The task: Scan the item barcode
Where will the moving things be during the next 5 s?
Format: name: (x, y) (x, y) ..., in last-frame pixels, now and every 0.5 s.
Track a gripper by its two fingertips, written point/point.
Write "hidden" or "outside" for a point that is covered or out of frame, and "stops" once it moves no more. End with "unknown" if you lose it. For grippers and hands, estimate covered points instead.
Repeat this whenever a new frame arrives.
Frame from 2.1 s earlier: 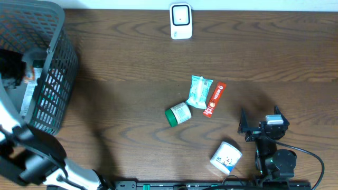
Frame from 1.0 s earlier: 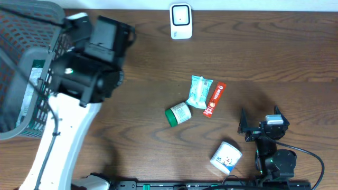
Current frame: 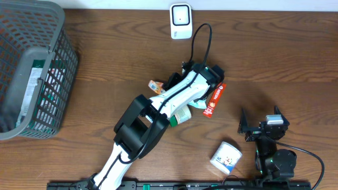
small orange pack: (158, 88) (162, 90) (162, 97) (162, 100) stops
green and white 3M pouch: (41, 96) (41, 96) (41, 96) (41, 96) (41, 96) (41, 96) (41, 96) (41, 96) (40, 94) (40, 93) (31, 80)
robot's left gripper: (164, 86)/(165, 87) (168, 89)/(170, 90) (168, 88)/(174, 95) (170, 65)/(180, 73) (53, 30)/(78, 26) outside/(2, 55) (2, 84)/(27, 73) (21, 96)/(43, 88) (31, 99)/(46, 89) (41, 92)/(44, 89) (45, 87)/(45, 87)

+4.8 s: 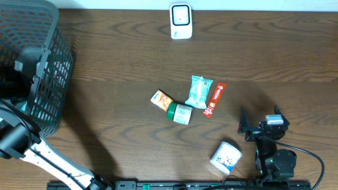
small orange pack: (162, 100) (162, 100) (162, 100) (162, 100) (162, 100) (163, 100) (168, 97) (171, 95) stops
green and white 3M pouch: (40, 92) (18, 60) (2, 46) (57, 43) (101, 66) (132, 89) (146, 94) (148, 93) stops
robot's left gripper: (44, 89)/(45, 88) (30, 72)/(31, 72) outside (45, 35)/(46, 34) (109, 68)/(109, 67) (126, 89)/(127, 88) (140, 90)/(141, 90) (133, 98)/(148, 91) (122, 86)/(142, 83) (59, 61)/(83, 50) outside/(20, 56)

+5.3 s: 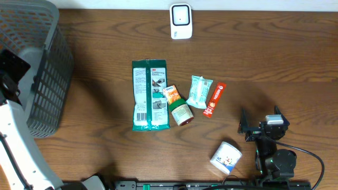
robot's left gripper: outside/(14, 64) outside/(21, 71) stops
robot's right gripper: (243, 109)/(272, 107) (243, 109)/(272, 107) (243, 109)/(272, 107) (243, 109)/(272, 107) (242, 109)/(270, 107) (251, 100)/(284, 97) (243, 92)/(273, 89) (242, 91)/(255, 90) (226, 100)/(241, 100) (213, 106)/(228, 106) (219, 102)/(233, 105)

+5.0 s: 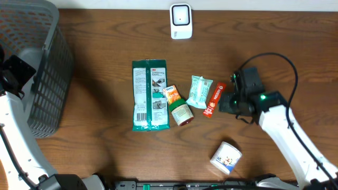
red coffee stick sachet: (214, 100) (214, 100) (214, 100) (216, 100) (222, 91) (211, 92) (192, 116) (202, 118) (203, 103) (215, 101) (227, 104)
robot's right gripper: (219, 102)/(233, 105) (216, 95)/(231, 99) (212, 100)/(222, 104) (216, 103)/(216, 103) (221, 93)/(221, 93) (211, 93)/(211, 93) (193, 117)/(193, 117) (203, 119)/(203, 119) (204, 104)/(204, 104) (219, 105)/(219, 106) (241, 106)/(243, 106)

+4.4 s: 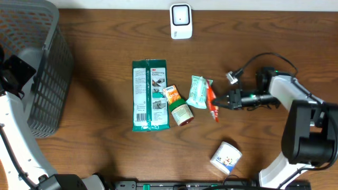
red coffee stick sachet: (212, 101) (224, 103) (236, 105) (239, 106) (239, 106) (237, 104) (225, 104) (219, 104) stops
robot's right gripper: (213, 103)/(213, 103) (237, 110)/(238, 110) (226, 102)/(245, 100) (215, 101)/(237, 98) (258, 93)/(258, 93) (249, 116)/(249, 116) (218, 118)/(220, 118) (225, 112)/(225, 112) (211, 119)/(213, 120) (217, 92)/(228, 96) (216, 90)/(232, 93)

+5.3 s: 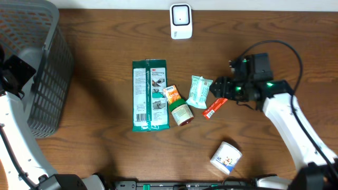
pale teal wipes packet: (199, 92) (199, 92) (199, 92) (199, 92) (199, 92) (199, 91) (204, 97) (211, 98) (211, 93) (203, 94) (203, 94)
robot's right gripper: (210, 88)/(224, 91) (202, 91)/(216, 93) (199, 93)/(213, 96) (198, 89)/(211, 93) (194, 92)/(205, 96) (201, 96)/(201, 96) (211, 100)/(211, 100) (223, 103)/(223, 103) (215, 92)/(215, 92) (207, 100)/(212, 77) (199, 87)/(214, 66)

